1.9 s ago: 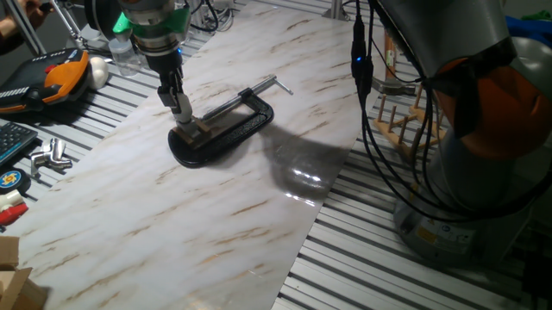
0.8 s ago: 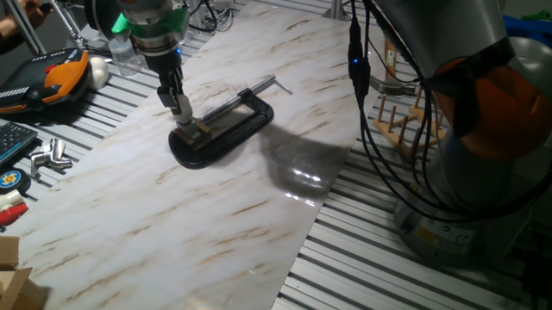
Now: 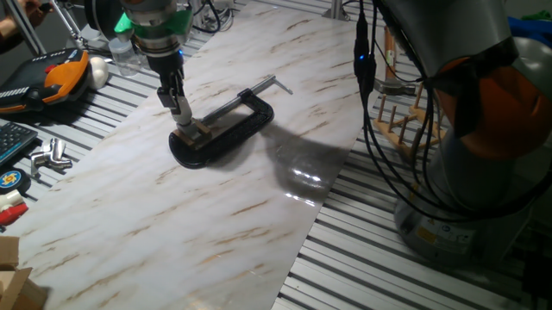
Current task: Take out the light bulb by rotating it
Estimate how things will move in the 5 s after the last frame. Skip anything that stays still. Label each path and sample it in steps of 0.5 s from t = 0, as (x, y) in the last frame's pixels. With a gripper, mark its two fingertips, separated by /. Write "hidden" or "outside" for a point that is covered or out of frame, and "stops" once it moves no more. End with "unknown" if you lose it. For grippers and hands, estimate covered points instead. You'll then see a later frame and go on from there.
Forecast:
gripper: (175, 111)/(179, 98) (174, 109)/(179, 96) (167, 101)/(175, 85) (165, 95)/(174, 84) (169, 91)/(172, 89) stops

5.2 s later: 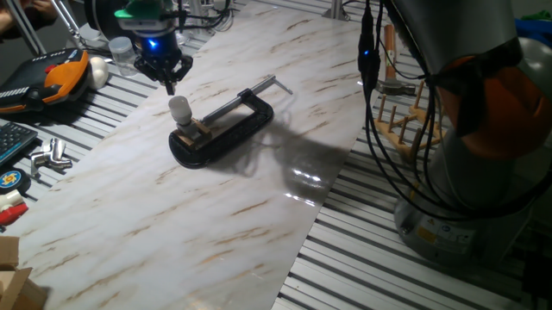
gripper: (171, 91)/(171, 91) (169, 90)/(173, 91) (166, 89)/(176, 92) (164, 87)/(179, 93) (165, 86)/(178, 94) (164, 83)/(178, 95) (166, 82)/(177, 97) (170, 83)/(175, 99) (174, 86)/(175, 103) (178, 90)/(174, 108) (181, 93)/(174, 111)

